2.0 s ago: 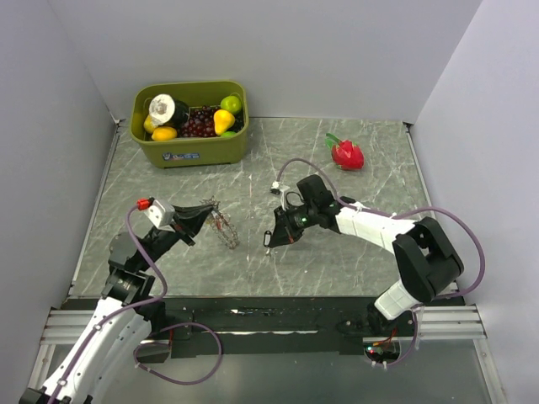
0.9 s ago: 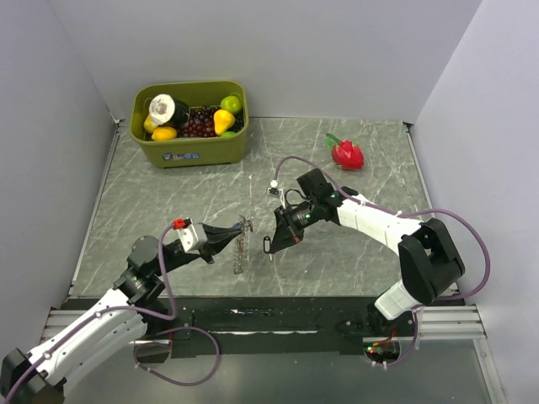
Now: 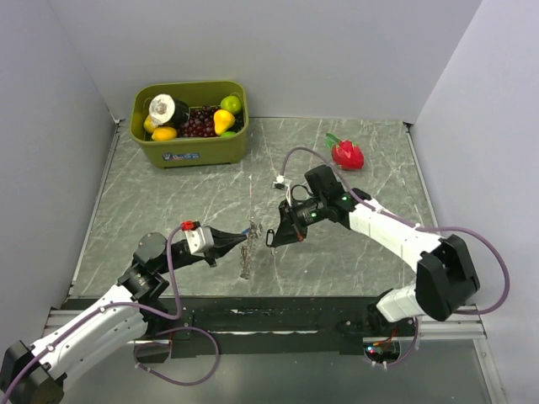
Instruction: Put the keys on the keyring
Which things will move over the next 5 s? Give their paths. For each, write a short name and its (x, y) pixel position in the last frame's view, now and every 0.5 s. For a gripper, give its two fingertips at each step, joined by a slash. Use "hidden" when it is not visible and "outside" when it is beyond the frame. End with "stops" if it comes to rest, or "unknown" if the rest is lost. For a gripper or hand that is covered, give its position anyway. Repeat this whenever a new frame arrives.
large metal keyring: (249, 250) (228, 238) (234, 237) (233, 239) (229, 234) (220, 236) (223, 231) (224, 226) (223, 228) stops
key with black tag: (270, 241) (277, 257) (274, 260) (273, 263) (265, 263) (262, 260) (264, 260) (262, 255) (261, 256) hidden (260, 255)
key with red tag: (250, 243) (231, 235) (231, 237) (227, 235) (225, 231) (217, 227) (219, 225) (223, 223) (223, 225) stops
key with blue tag: (247, 231) (228, 221) (226, 221) (222, 221) (222, 218) (214, 218) (213, 215) (212, 215) (213, 216) (212, 224) (214, 217)
robot's left gripper: (246, 236)/(246, 236) (232, 222)/(232, 222) (231, 221)/(231, 221) (222, 217)/(222, 217) (221, 217)/(221, 217) (212, 213)/(212, 213) stops
robot's right gripper: (272, 244)/(272, 244) (275, 247)/(291, 235) (271, 257)/(284, 247) (267, 264)/(274, 257) (271, 257)/(271, 257) (264, 260)/(272, 253) (260, 261)/(267, 255) (266, 256)/(266, 256) (269, 252)/(278, 246) (260, 263)/(271, 254) (264, 255)/(264, 255)

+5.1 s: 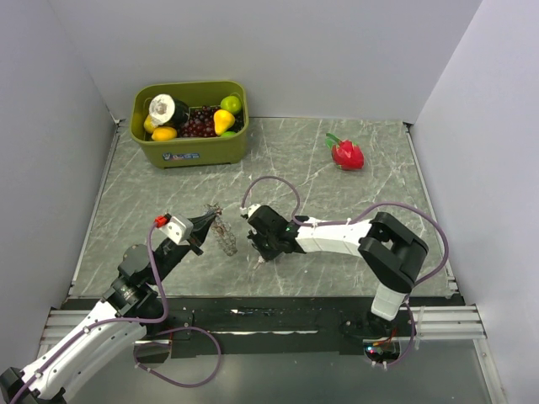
large metal keyring: (222, 231) (223, 232) (227, 234) (226, 236) (227, 236) (226, 235) (226, 235) (227, 234) (234, 240) (250, 256) (251, 261)
key with black tag: (260, 255) (261, 249) hidden (278, 264) (278, 264) (278, 266) (276, 268) (276, 267) (276, 255) (280, 246) (279, 246)
key with red tag: (219, 225) (221, 227) (224, 229) (223, 231) (224, 230) (224, 230) (223, 230) (225, 230) (231, 235) (248, 252) (251, 254)
key with blue tag: (214, 215) (216, 217) (218, 218) (219, 219) (219, 218) (219, 218) (219, 218) (220, 218) (225, 224) (241, 243) (251, 241)
robot's left gripper: (215, 214)/(215, 214) (217, 216)/(217, 216) (218, 216)/(218, 216) (219, 217)/(219, 217) (219, 217)/(219, 217) (219, 217)/(219, 217) (220, 217)/(220, 217) (220, 217)/(220, 217) (225, 222)/(225, 222) (244, 237)/(244, 237) (249, 244)/(249, 244)
robot's right gripper: (264, 255)/(264, 255) (269, 251)/(269, 251) (263, 261)/(276, 247) (268, 260)/(276, 253) (268, 259)/(272, 255) (269, 263)/(273, 260) (272, 263)/(278, 258) (275, 262)/(275, 262) (276, 246)/(276, 246) (283, 235)/(283, 235) (280, 239)/(280, 239)

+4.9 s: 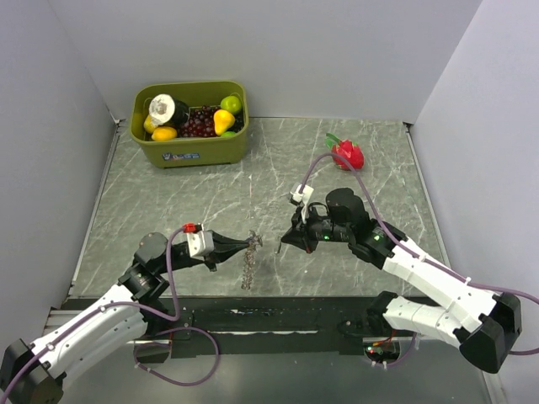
large metal keyring: (250, 261) (254, 264) (258, 263) (261, 263) (262, 262) (261, 261) (259, 261) (261, 263) (265, 268) (260, 268) (258, 268)
key with black tag: (280, 246) (272, 250) (266, 256) (265, 253) (265, 251) (265, 250) (264, 250) (264, 248) (269, 255) (268, 256) (267, 258)
key with red tag: (250, 253) (255, 257) (259, 256) (259, 260) (259, 258) (259, 255) (259, 254) (259, 255) (263, 261) (260, 261) (259, 263)
key with blue tag: (250, 241) (255, 247) (260, 247) (262, 246) (261, 245) (259, 241) (258, 238) (258, 242) (261, 250) stops
robot's left gripper: (249, 243)/(249, 243) (253, 246)/(253, 246) (257, 245)/(257, 245) (259, 245)/(259, 245) (259, 245)/(259, 245) (257, 243)/(257, 243) (257, 242)/(257, 242) (256, 244)/(256, 244) (260, 249)/(260, 249) stops
robot's right gripper: (281, 239)/(281, 239) (273, 245)/(273, 245) (265, 253)/(265, 253) (265, 250)/(265, 250) (265, 247)/(265, 247) (266, 243)/(266, 243) (264, 246)/(265, 245) (275, 253)/(281, 232) (278, 257)/(277, 250) (271, 254)/(270, 251) (265, 251)/(264, 246)

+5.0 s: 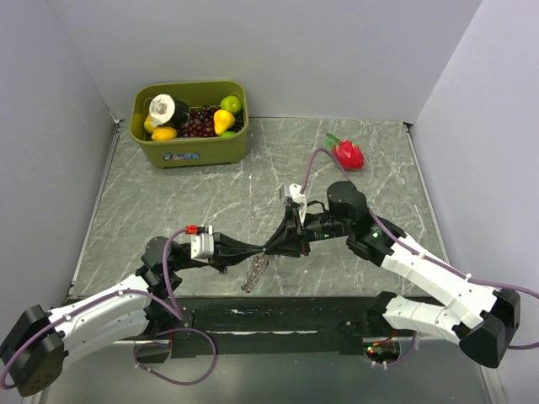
large metal keyring: (258, 268) (262, 268) (264, 264) (273, 261) (276, 267) (278, 267) (274, 264) (272, 260) (273, 258) (272, 259) (272, 251)
key with black tag: (267, 258) (272, 257) (273, 253) (281, 253) (284, 257) (285, 258) (285, 257) (283, 251) (282, 244) (281, 247) (279, 242)
key with red tag: (259, 263) (262, 263) (264, 259) (272, 255) (274, 260) (275, 261) (270, 259) (270, 256) (271, 250) stops
key with blue tag: (263, 250) (263, 248) (266, 245) (272, 239) (274, 247) (275, 247) (275, 246) (276, 241) (275, 240) (275, 239) (273, 231)
robot's left gripper: (262, 249)/(262, 249) (262, 248)/(262, 248) (263, 244)/(263, 244) (267, 222)/(268, 238) (274, 238)/(273, 250) (275, 245)/(275, 248) (276, 246)/(276, 246) (276, 244)/(276, 244) (272, 239)/(272, 239) (275, 242)/(275, 242) (275, 234)/(275, 234)
robot's right gripper: (264, 251)/(264, 246) (263, 246)/(263, 243) (265, 241)/(265, 241) (273, 241)/(273, 241) (276, 245)/(276, 245) (276, 245)/(276, 245) (275, 245)/(275, 245) (273, 240)/(279, 223) (288, 235)/(295, 217) (282, 247)/(282, 241) (283, 242)/(283, 234)

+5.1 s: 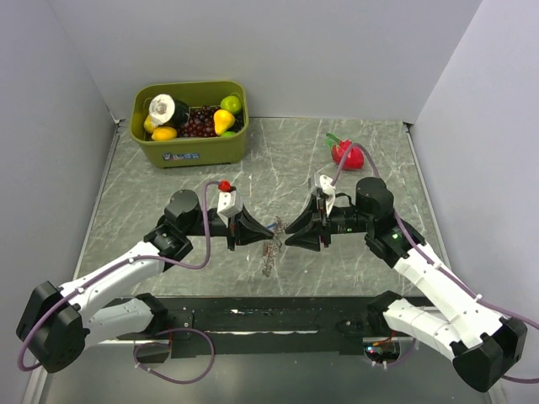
large metal keyring: (272, 247) (274, 256) (272, 254) (270, 259) (271, 260) (275, 259) (274, 259) (273, 259) (275, 260) (274, 259) (269, 258)
key with black tag: (279, 239) (277, 244) (278, 245) (279, 248) (279, 248) (277, 249) (280, 250) (282, 251) (281, 251) (282, 249) (285, 245)
key with blue tag: (272, 227) (262, 243) (270, 235) (272, 240) stops
robot's left gripper: (273, 235)/(273, 235) (270, 238)/(270, 238) (271, 239)/(271, 239) (270, 239)/(270, 239) (271, 240)/(271, 240) (270, 241)/(270, 241) (267, 219)/(267, 234) (270, 228)/(269, 240) (274, 236)/(273, 240) stops
robot's right gripper: (284, 241)/(285, 231) (282, 247)/(280, 242) (280, 243)/(279, 238) (279, 237)/(279, 231) (272, 240)/(271, 235) (270, 236)/(270, 236) (274, 236)/(274, 236) (274, 239)/(274, 239) (274, 238)/(274, 238) (275, 239)/(275, 238) (280, 231)/(281, 221)

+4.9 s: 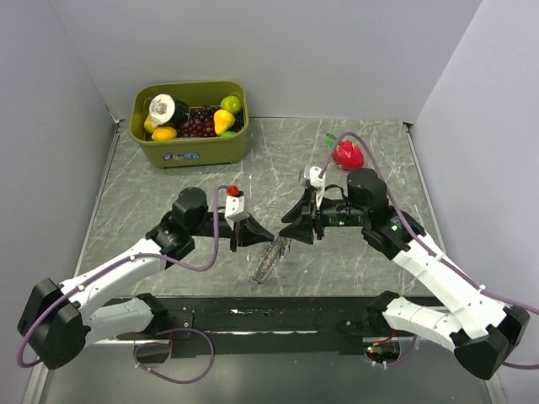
large metal keyring: (271, 259) (263, 255) (273, 256) (270, 252) (268, 254) (269, 253) (270, 248) (267, 254) (270, 259) (265, 255) (272, 246)
key with black tag: (286, 245) (282, 244) (280, 242) (277, 242) (279, 237) (279, 237) (279, 235) (277, 239) (278, 243) (280, 245) (278, 234)
key with red tag: (272, 252) (267, 246) (272, 245) (269, 244) (265, 246) (265, 245) (267, 242) (269, 245) (272, 245) (271, 242) (271, 240)
key with blue tag: (275, 240) (273, 236) (273, 236) (272, 234) (271, 235) (270, 233) (272, 227) (264, 239) (261, 246) (273, 240) (269, 225)
robot's left gripper: (273, 238)/(273, 238) (272, 229)/(272, 229) (272, 231)/(272, 231) (271, 230)/(271, 230) stops
robot's right gripper: (279, 232)/(281, 220) (280, 237)/(280, 227) (279, 232)/(280, 226) (279, 233)/(280, 228) (278, 233)/(278, 231) (281, 239)/(282, 228) (278, 236)/(279, 226) (276, 232)/(276, 232) (278, 235)/(278, 233) (283, 248)/(283, 234) (279, 252)/(278, 229)

